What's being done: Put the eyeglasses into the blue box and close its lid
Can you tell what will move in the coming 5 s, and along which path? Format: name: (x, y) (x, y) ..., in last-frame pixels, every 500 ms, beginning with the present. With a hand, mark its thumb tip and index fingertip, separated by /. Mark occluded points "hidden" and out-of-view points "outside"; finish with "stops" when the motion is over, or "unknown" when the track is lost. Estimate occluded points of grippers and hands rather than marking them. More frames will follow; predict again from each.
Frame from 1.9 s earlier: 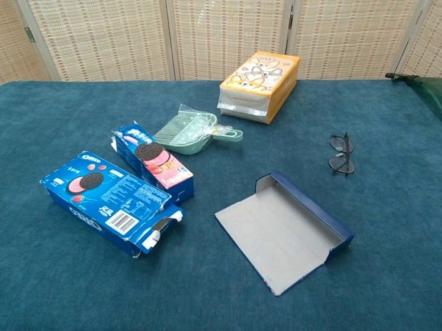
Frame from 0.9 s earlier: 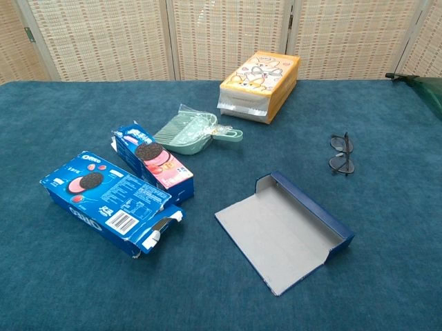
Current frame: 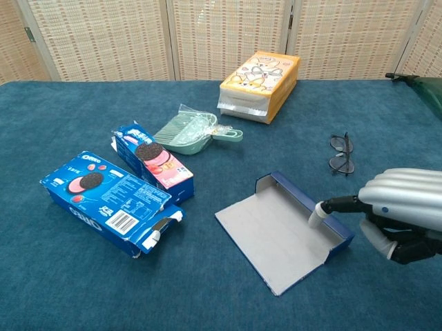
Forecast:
dark blue box with lid: (285, 230) (285, 230) (298, 229) (321, 216) (322, 215) (323, 215) (323, 215) (323, 215) (320, 213) (308, 201) (303, 196)
five-fingered robot hand: (363, 224)/(312, 225) (365, 234)/(324, 243) (380, 216)/(345, 226) (370, 171)/(346, 185) (352, 147)/(326, 158) (344, 151)/(320, 158) (353, 172)/(323, 143) (361, 187)/(327, 148) (337, 187)/(306, 150) (316, 171)/(287, 136) (338, 153)/(309, 122)

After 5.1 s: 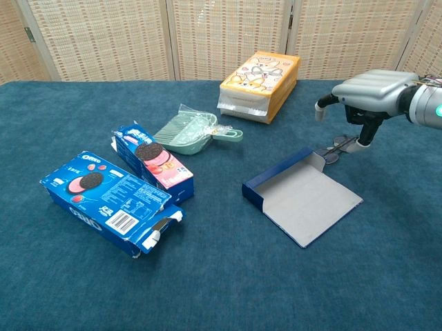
black-framed eyeglasses: (337, 150) (337, 150) (338, 150) (344, 153) (345, 154) (346, 153) (351, 151) (355, 147) (321, 160) (303, 184) (305, 194)
five-fingered robot hand: (348, 150)/(319, 119) (352, 149)/(334, 132) (349, 159)/(334, 144) (357, 163)/(345, 151) (353, 156)/(346, 150) (351, 154)/(349, 150) (358, 151)/(355, 147) (362, 143)/(359, 139) (327, 157)/(322, 152) (311, 179)/(306, 173) (317, 183)/(282, 157)

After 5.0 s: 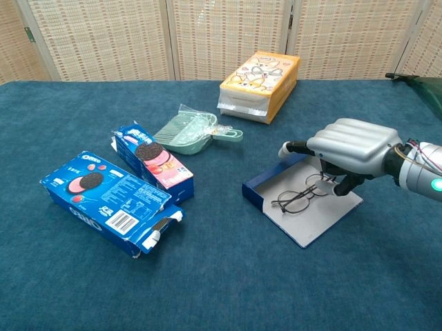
dark blue box with lid: (303, 196) (303, 196) (301, 195) (296, 192) (293, 190) (291, 189) (287, 188) (287, 188) (287, 188) (286, 187) (276, 180)
black-framed eyeglasses: (305, 194) (305, 194) (298, 186) (282, 179) (274, 178) (271, 177) (269, 175) (269, 175) (269, 175) (268, 175) (260, 172)
five-fingered robot hand: (317, 183)/(282, 157) (320, 188)/(268, 145) (308, 181)/(252, 136) (290, 177)/(234, 132) (287, 176)/(240, 127) (277, 174)/(224, 131) (283, 174)/(231, 128) (320, 197)/(270, 142) (332, 204)/(282, 150) (330, 207)/(280, 154) (319, 197)/(278, 158)

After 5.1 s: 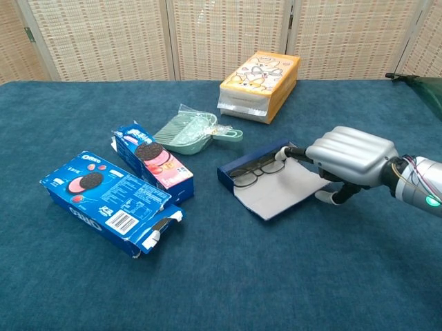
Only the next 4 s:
dark blue box with lid: (274, 179) (260, 171) (261, 172) (291, 194) (290, 197) stops
black-framed eyeglasses: (258, 171) (251, 168) (251, 168) (282, 194) (286, 198) hidden hidden hidden hidden
five-fingered robot hand: (317, 194)/(278, 159) (295, 177)/(273, 162) (292, 181)/(289, 176) (328, 191)/(323, 185) (314, 179)/(309, 174) (300, 177)/(296, 172) (292, 173)/(260, 147) (317, 193)/(266, 148) (315, 203)/(281, 170)

